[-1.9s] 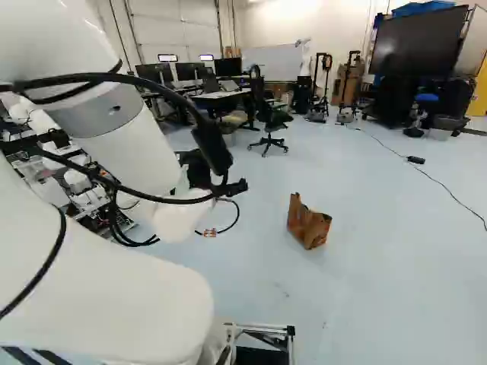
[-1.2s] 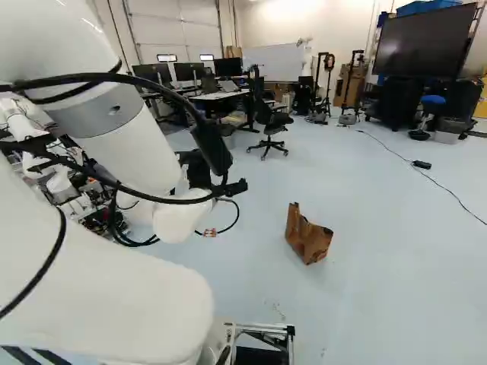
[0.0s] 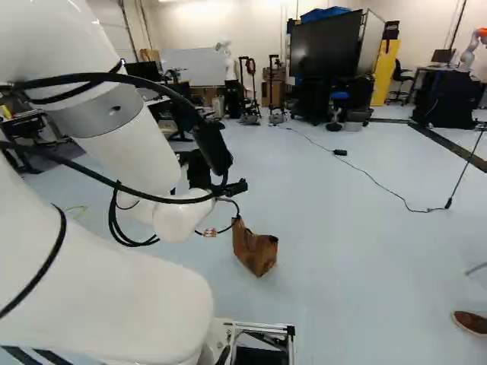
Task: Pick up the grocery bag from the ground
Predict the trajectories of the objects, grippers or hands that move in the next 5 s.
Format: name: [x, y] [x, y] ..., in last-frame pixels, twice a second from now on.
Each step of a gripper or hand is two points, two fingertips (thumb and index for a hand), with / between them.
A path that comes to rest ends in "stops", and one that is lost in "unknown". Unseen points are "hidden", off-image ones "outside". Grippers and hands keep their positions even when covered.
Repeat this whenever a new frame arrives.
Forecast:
brown paper grocery bag: [254, 249] [242, 262] [240, 267] [237, 271] stops
robot's right gripper: [211, 180]/[244, 181] [211, 180]/[244, 181] [215, 176]/[248, 176] [221, 178]/[251, 179] [223, 187]/[252, 187] [221, 192]/[248, 191] [217, 202]/[243, 198] [214, 211]/[239, 206] [212, 222]/[237, 215] [214, 236]/[238, 226] [216, 243]/[240, 233]

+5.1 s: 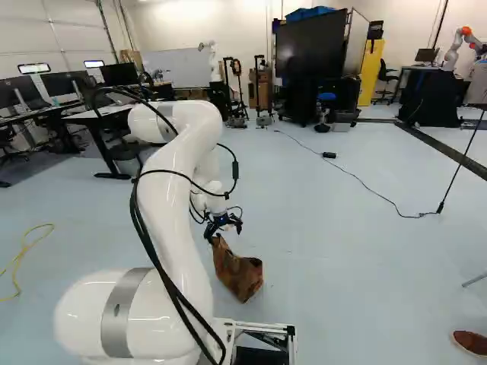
brown paper grocery bag: [237, 271] [237, 271] [237, 271] [237, 272] [237, 273] [237, 273] [236, 274] [234, 274] [232, 271] [230, 268] [228, 267]
black trash bin: hidden hidden [37, 154] [135, 150] [234, 146] [292, 155] [328, 146] [405, 117] [415, 114] [419, 108] [415, 105]
human hand on the right: outside outside [45, 157]/[43, 166] [135, 147]/[133, 152] [226, 137]/[222, 139] [293, 133]/[289, 134] [341, 119]/[337, 122] [402, 98]/[399, 102] [428, 94]/[426, 97] [424, 90]/[422, 92] [425, 84]/[423, 87]
human hand on the left: outside outside outside outside outside outside [306, 106]/[303, 109] outside [356, 92]/[353, 95] [375, 85]/[374, 87] [380, 84]/[377, 87]
robot's right gripper: [216, 244]/[240, 234] [217, 248]/[240, 239] [218, 253]/[241, 243] [219, 257]/[241, 248] [220, 261]/[242, 252] [223, 264]/[240, 257] [232, 262]/[232, 262] [231, 259]/[232, 259] [228, 256]/[229, 256] [226, 253]/[227, 252] [223, 250]/[224, 250]

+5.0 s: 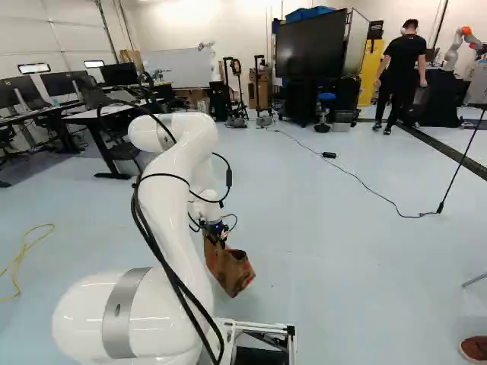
brown paper grocery bag: [228, 267] [224, 266] [221, 266] [218, 267] [216, 268] [213, 268] [212, 267] [210, 260] [210, 245] [217, 218] [224, 200]
black trash bin: [415, 105] [412, 91] hidden hidden hidden hidden hidden hidden hidden hidden hidden
human hand on the right: [425, 84]/[423, 87] [420, 71]/[419, 74] [412, 73]/[410, 76] [408, 78]/[407, 80] [406, 84]/[404, 86] [406, 90]/[405, 92] [397, 80]/[395, 82] [396, 75]/[395, 77] [399, 75]/[400, 78] [397, 79]/[398, 82] [407, 81]/[408, 84]
human hand on the left: [380, 84]/[377, 87] [377, 82]/[375, 84] [376, 78]/[375, 81] [377, 75]/[376, 77] [381, 68]/[381, 71] [386, 65]/[385, 67] outside outside [375, 76]/[374, 78] [374, 79]/[373, 81] [372, 80]/[371, 82]
robot's right gripper: [223, 250]/[224, 250] [220, 249]/[221, 249] [217, 249]/[218, 248] [214, 249]/[214, 249] [211, 250]/[211, 249] [207, 250]/[208, 250] [206, 249]/[207, 248] [206, 242]/[207, 241] [207, 229]/[208, 229] [212, 211]/[213, 210] [219, 195]/[220, 195]

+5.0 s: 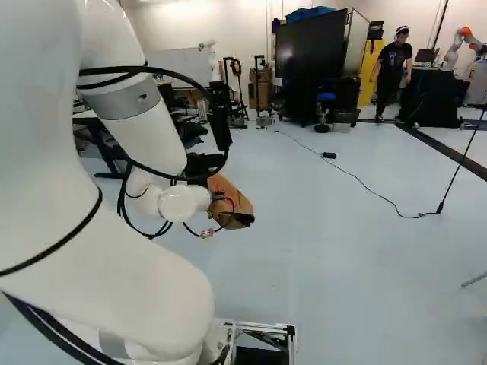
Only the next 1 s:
brown paper grocery bag: [224, 200] [230, 194] [233, 192]
human hand on the right: [407, 81]/[408, 84] [409, 81]/[409, 84] [379, 85]/[379, 88]
robot's right gripper: [219, 195]/[220, 195] [225, 184]/[226, 184] [228, 180]/[229, 180]

